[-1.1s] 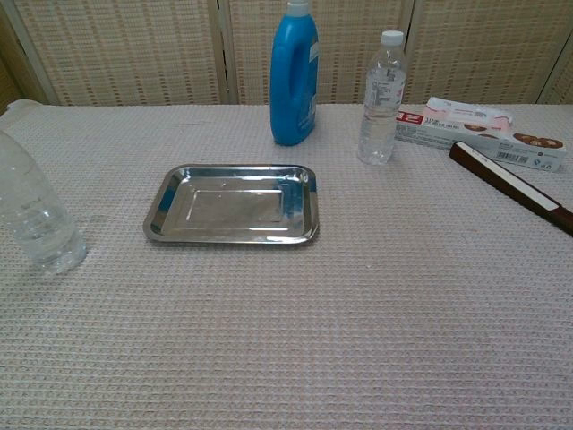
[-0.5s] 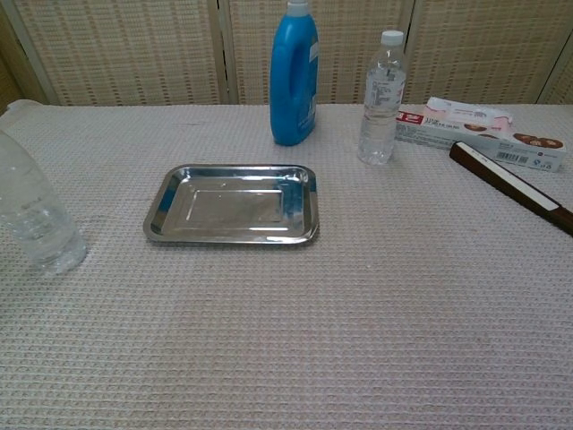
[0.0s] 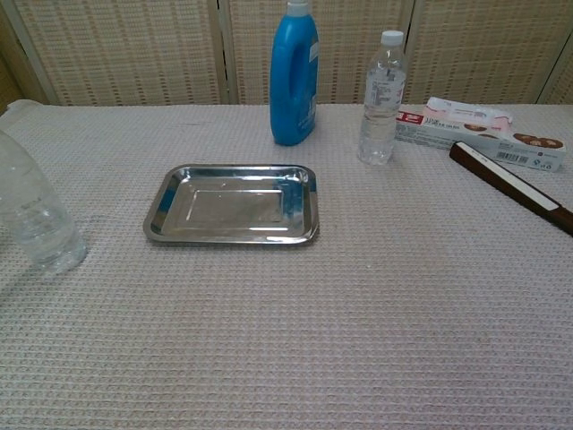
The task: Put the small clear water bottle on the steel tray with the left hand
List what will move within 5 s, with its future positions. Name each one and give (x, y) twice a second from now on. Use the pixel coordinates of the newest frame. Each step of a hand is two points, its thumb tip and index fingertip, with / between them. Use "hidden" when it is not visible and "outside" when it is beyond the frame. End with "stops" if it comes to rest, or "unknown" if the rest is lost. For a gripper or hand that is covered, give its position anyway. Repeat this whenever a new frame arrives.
clear water bottle with white and green cap: (27, 201) (27, 200) (29, 198) hidden hidden (28, 148) (8, 138) (31, 93) (33, 72) (30, 134) (140, 116)
left robot hand: outside (34, 223)/(21, 150) (41, 220)/(37, 162) outside outside (42, 159)/(43, 111) outside (36, 94)/(38, 42) (38, 69)/(41, 16) (43, 154)/(51, 109) (153, 142)/(160, 103)

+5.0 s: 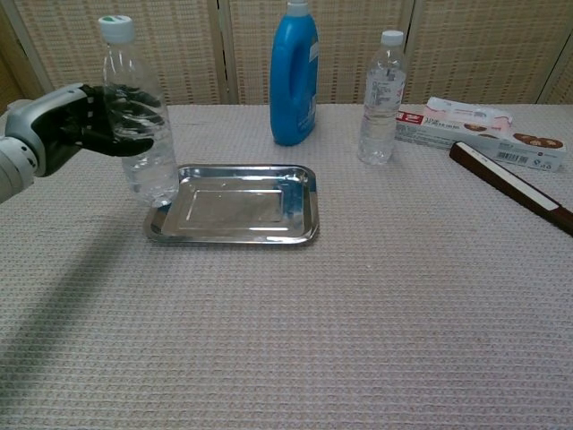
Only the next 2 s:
clear water bottle with white and green cap: (140, 116) (211, 138) (210, 143) (211, 149) (207, 152)
left robot hand: (153, 142)/(160, 103) (221, 164)/(228, 125) (218, 180)/(218, 119) (214, 178)/(217, 116) (207, 185)/(212, 118)

